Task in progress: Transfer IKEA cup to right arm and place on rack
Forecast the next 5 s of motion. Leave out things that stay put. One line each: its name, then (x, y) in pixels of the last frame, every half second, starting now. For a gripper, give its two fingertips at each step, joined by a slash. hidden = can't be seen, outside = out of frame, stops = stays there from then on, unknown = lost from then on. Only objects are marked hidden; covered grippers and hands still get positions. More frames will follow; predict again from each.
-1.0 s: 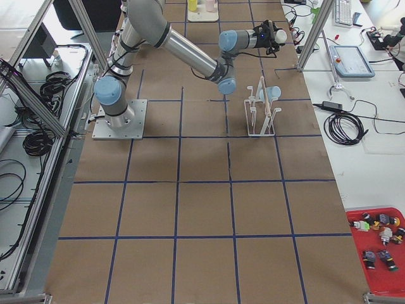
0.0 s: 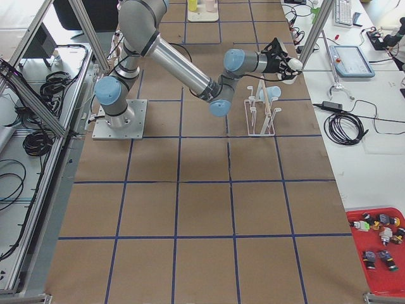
white IKEA cup: (292, 70) (291, 83) (290, 93) (288, 98) (285, 103) (284, 103) (280, 109) (276, 115) stops
robot's right gripper: (296, 62)/(302, 73) (298, 74)/(303, 85) (293, 86)/(299, 97) (292, 91)/(297, 102) (290, 93)/(295, 104) (288, 94)/(293, 105) (286, 92)/(292, 108) (288, 85)/(295, 101) (290, 68)/(298, 85) (280, 54)/(285, 72) (259, 50)/(261, 68)

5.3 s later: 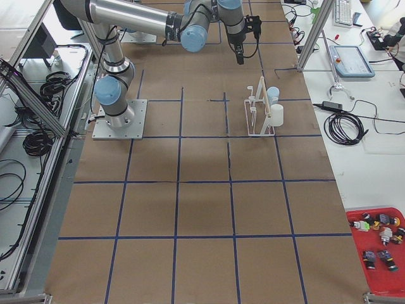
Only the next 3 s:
robot's right gripper: (245, 48)/(247, 64) (217, 48)/(218, 63) (207, 43)/(207, 56) stops

